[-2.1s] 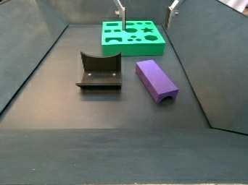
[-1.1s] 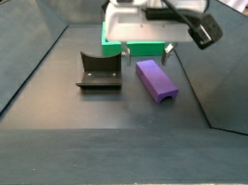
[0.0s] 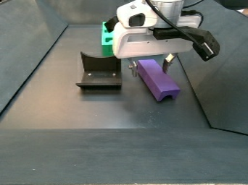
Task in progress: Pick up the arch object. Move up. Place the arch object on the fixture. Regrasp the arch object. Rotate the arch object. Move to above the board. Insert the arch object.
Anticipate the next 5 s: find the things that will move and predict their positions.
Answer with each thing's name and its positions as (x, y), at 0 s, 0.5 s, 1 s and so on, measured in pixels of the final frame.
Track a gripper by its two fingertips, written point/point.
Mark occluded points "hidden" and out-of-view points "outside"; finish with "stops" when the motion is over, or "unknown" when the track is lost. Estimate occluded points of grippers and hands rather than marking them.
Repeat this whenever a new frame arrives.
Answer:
purple arch block: (158, 79) (157, 80) (157, 80) (158, 80) (157, 79) (158, 77) (162, 62) (166, 46) (166, 33) (156, 28) (141, 29)
gripper: (135, 75)/(161, 72) (140, 76)/(166, 72) (150, 85)/(166, 82) (152, 85)/(164, 83) (151, 84)/(162, 82) (152, 81)/(163, 79) (154, 69)/(166, 67) (157, 53)/(170, 52) (160, 30)/(175, 29) (145, 30)/(161, 30) (130, 31)/(146, 31)

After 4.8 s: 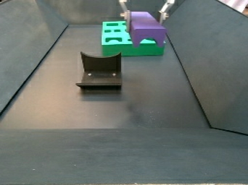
purple arch block: (146, 29) (133, 29) (117, 20) (103, 18) (100, 16) (100, 33) (101, 47) (100, 53) (100, 56) stops
gripper: (135, 31)/(151, 31) (122, 31)/(138, 32) (108, 23)/(123, 23) (95, 19)/(110, 20) (92, 17)/(107, 18) (93, 31)/(107, 31) (94, 56)/(106, 56) (93, 60)/(106, 60) (85, 58)/(113, 58) (80, 35)/(111, 37) (77, 16)/(109, 17)

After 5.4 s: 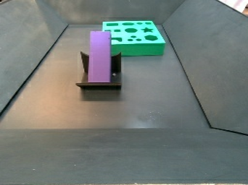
purple arch block: (100, 57) (100, 57) (100, 57) (100, 57) (100, 57) (100, 57) (100, 57) (100, 57) (103, 53) (107, 48) (114, 40)
gripper: outside outside outside outside outside outside outside (84, 24)/(115, 22) (87, 43)/(115, 41) (97, 43)/(110, 42) (105, 29)/(120, 28)

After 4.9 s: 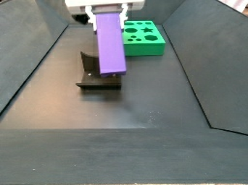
purple arch block: (111, 44) (126, 28) (142, 14) (162, 12) (166, 14) (159, 18) (154, 21) (158, 20) stops
gripper: (104, 32)/(118, 31) (114, 11)/(130, 10) outside outside outside outside outside/(165, 1) outside outside outside outside

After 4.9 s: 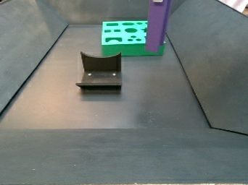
purple arch block: (158, 20) (159, 19) (160, 19) (160, 19) (160, 25) (156, 44) (155, 48) (154, 52) stops
gripper: outside outside outside outside (168, 8)/(152, 8) (163, 35)/(149, 35) (161, 42)/(147, 42) (161, 42)/(147, 42) (169, 40)/(139, 40) (175, 18)/(142, 17) (174, 16)/(144, 18)

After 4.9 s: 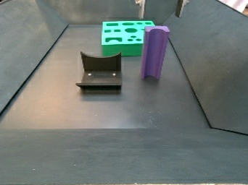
gripper: (175, 16)/(143, 17) (171, 15)/(146, 20) (167, 13)/(151, 21) (161, 12)/(157, 22) (156, 12)/(163, 23) (151, 12)/(169, 23) (146, 13)/(174, 22) (144, 14)/(176, 20) (143, 16)/(177, 18) (143, 24)/(176, 24) (141, 43)/(171, 42)

